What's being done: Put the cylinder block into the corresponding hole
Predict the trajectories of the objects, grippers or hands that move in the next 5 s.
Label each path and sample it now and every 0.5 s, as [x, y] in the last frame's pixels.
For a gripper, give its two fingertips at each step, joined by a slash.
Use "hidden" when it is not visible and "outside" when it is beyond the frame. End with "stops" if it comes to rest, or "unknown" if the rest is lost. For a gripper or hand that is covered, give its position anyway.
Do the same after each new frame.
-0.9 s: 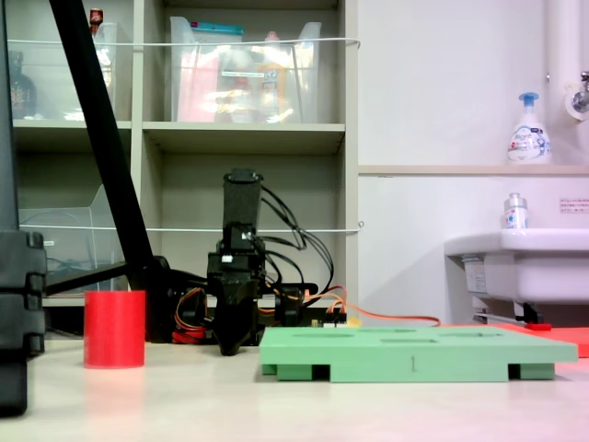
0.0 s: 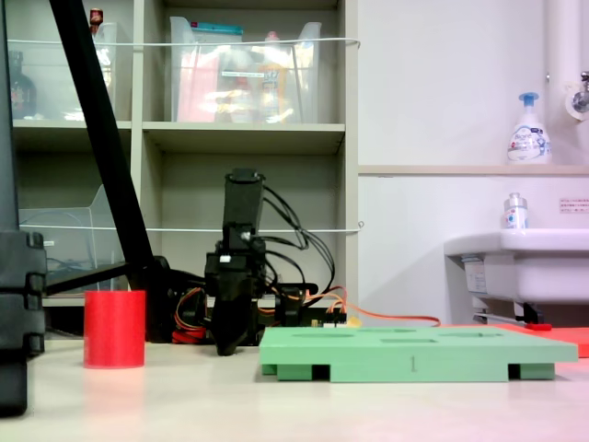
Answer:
red cylinder block: [114, 329] [114, 329] [114, 329] [114, 329] [114, 329] [118, 329] [140, 277] [280, 236] [322, 274] [327, 283] [326, 298]
black robot gripper: [227, 355]/[221, 355] [180, 300]/[173, 299] [152, 279]/[134, 276] [155, 307]/[108, 302] [142, 313]/[83, 311] [140, 313]/[84, 311] [162, 263]/[104, 262] [314, 221]/[247, 221] [359, 257]/[291, 253] [364, 268]/[296, 263] [332, 242]/[278, 239]

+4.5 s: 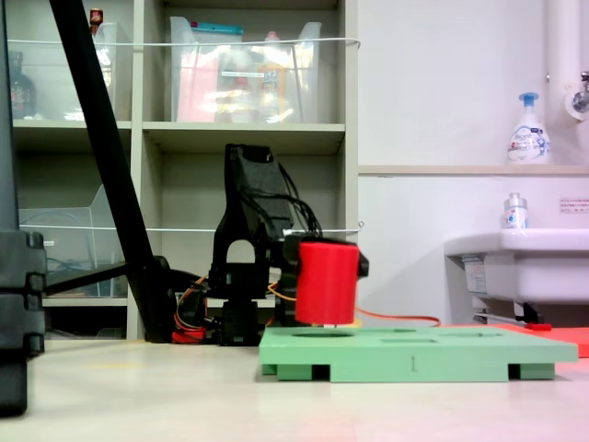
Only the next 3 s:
red cylinder block: [327, 283] [326, 298] [325, 313] [324, 329] stops
black robot gripper: [364, 268]/[296, 263] [332, 242]/[278, 239] [299, 217]/[260, 214] [267, 192]/[241, 190] [241, 309]/[231, 309] [235, 352]/[229, 352] [235, 355]/[228, 355]

